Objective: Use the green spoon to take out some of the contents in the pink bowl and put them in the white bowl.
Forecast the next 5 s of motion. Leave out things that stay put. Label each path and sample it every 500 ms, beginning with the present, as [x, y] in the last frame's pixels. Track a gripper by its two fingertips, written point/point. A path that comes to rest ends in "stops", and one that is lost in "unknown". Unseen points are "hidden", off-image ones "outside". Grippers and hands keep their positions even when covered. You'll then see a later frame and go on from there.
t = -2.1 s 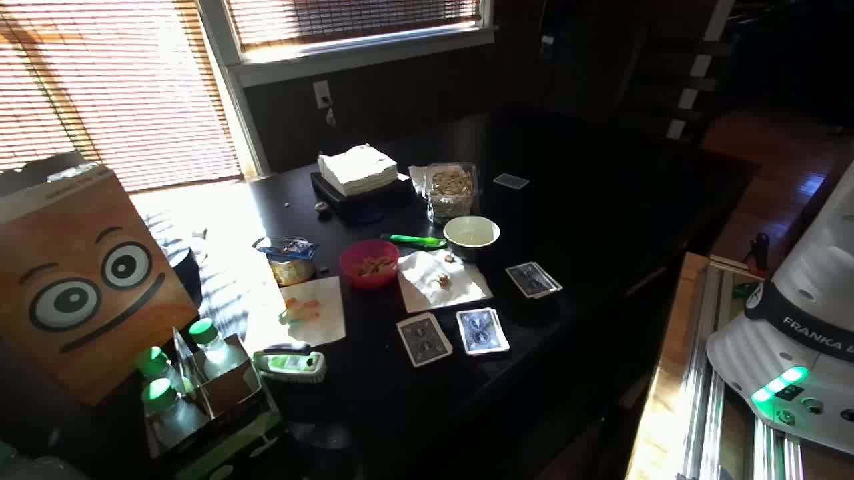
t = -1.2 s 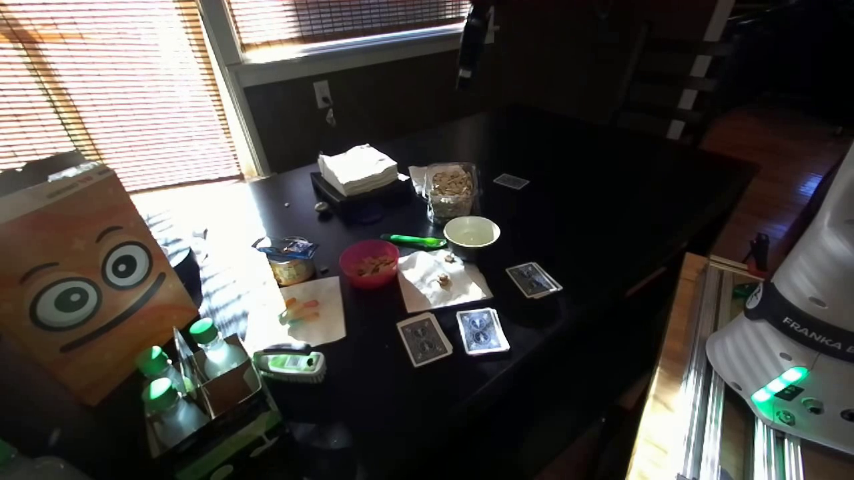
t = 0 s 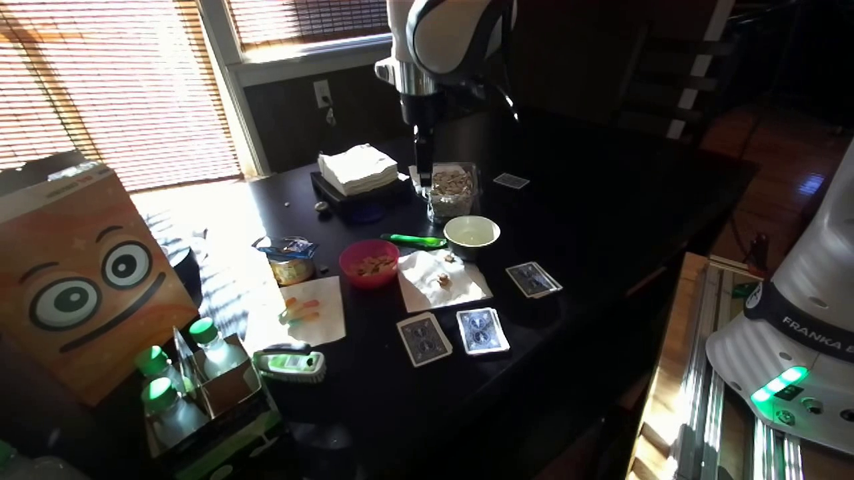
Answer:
green spoon: [415, 240] [415, 240] [415, 240] [415, 240] [415, 240] [415, 240] [415, 241] [405, 235] [388, 225] [371, 214] [344, 222]
gripper: [426, 159]/[425, 183] [414, 204]/[412, 229] [411, 214]/[409, 239] [415, 217]/[411, 241] [418, 224]/[413, 248] [413, 231]/[408, 251] [410, 238]/[408, 247] [410, 240]/[408, 244] [413, 232]/[412, 236] [383, 209]/[380, 211] [336, 224]/[335, 226]

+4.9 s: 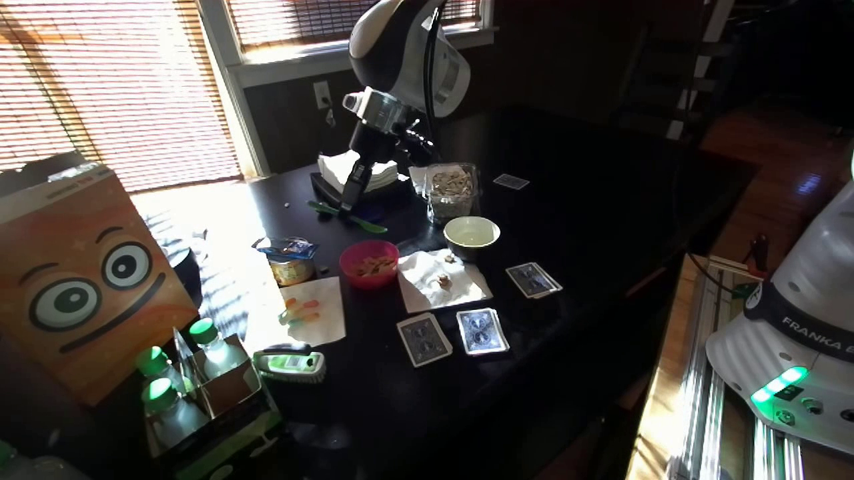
green spoon: [348, 217] [334, 233] [327, 244] [323, 248] [323, 248] [326, 253] stops
gripper: [345, 217]/[344, 219] [333, 232]/[333, 235] [324, 243]/[323, 246] [319, 246]/[320, 249] [318, 246]/[320, 250] [320, 252]/[322, 256] [324, 253]/[326, 257] [320, 256]/[322, 259] [321, 257]/[323, 261] stops

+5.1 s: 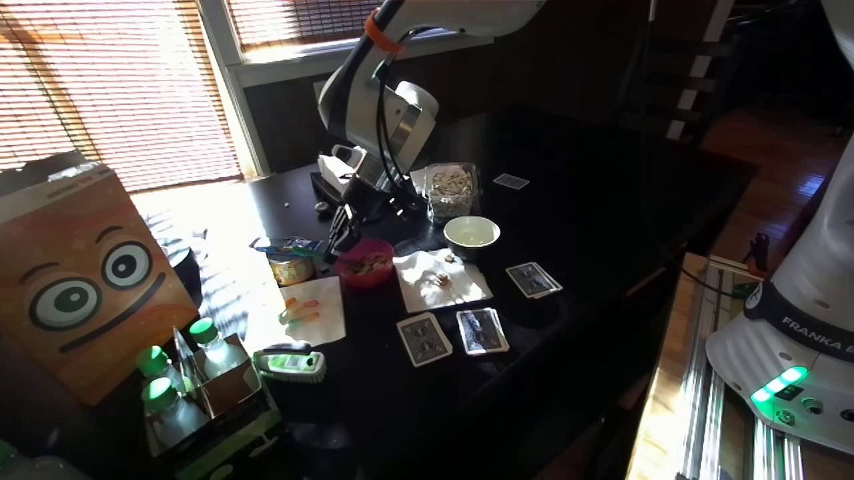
green spoon: [327, 259] [329, 257] [332, 255] [334, 255] [336, 255] [339, 254] stops
gripper: [328, 258]/[329, 262] [330, 258]/[331, 262] [330, 257]/[331, 261] [333, 255]/[334, 260] [335, 254]/[336, 259] [336, 254]/[337, 258] [339, 253]/[341, 258] [332, 248]/[333, 253] stops

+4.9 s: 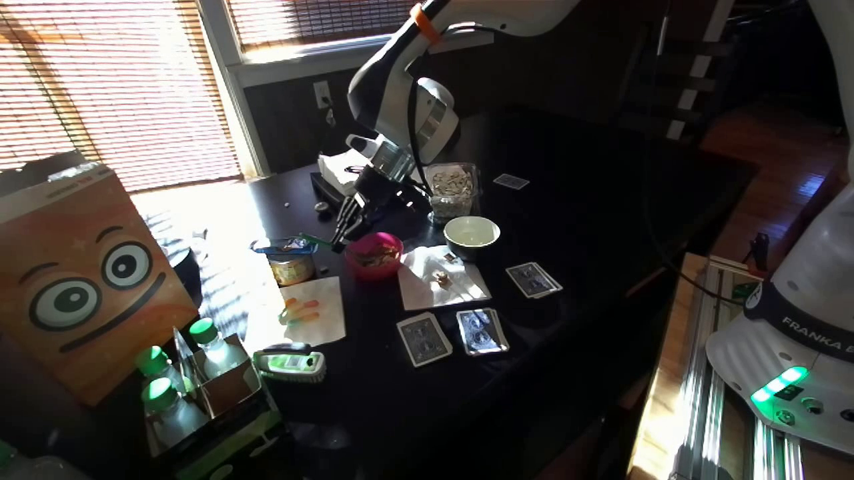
green spoon: [340, 248] [340, 251] [339, 253] [337, 253] [340, 249] [340, 249] [342, 246] [347, 245] [349, 244] [349, 237] [348, 224]
gripper: [335, 248]/[336, 252] [339, 250]/[340, 254] [336, 254]/[337, 258] [333, 254]/[335, 258] [337, 250]/[339, 254] [336, 249]/[338, 254] [339, 246]/[341, 251] [343, 246]/[345, 250] [347, 243]/[348, 247] [344, 235]/[345, 239] [347, 224]/[347, 228]

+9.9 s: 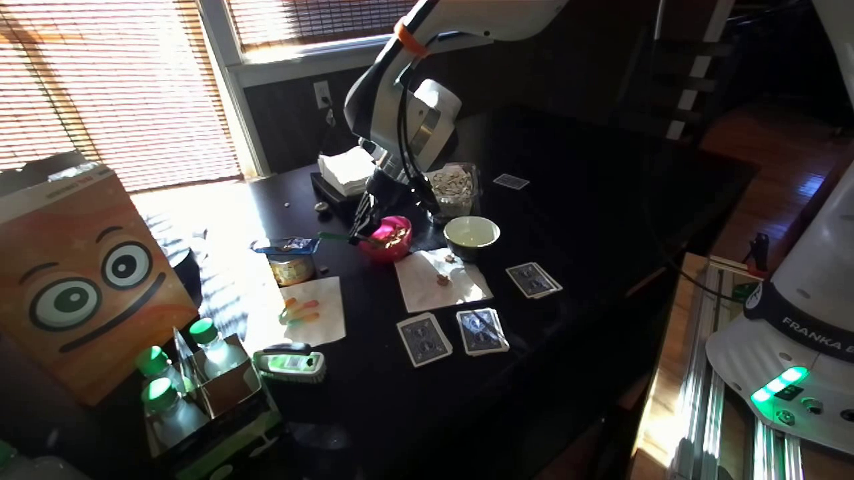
green spoon: [356, 240] [359, 237] [361, 235] [363, 234] [366, 228] [367, 224] [374, 207] [387, 203] [396, 201] [400, 198] [413, 193]
gripper: [353, 239]/[353, 243] [356, 236]/[355, 240] [357, 235]/[357, 239] [361, 235]/[360, 238] [363, 229]/[361, 232] [365, 226]/[363, 229] [372, 206]/[371, 208] [389, 202]/[387, 204] [392, 202]/[390, 203] [397, 199]/[395, 200] [407, 193]/[406, 194]

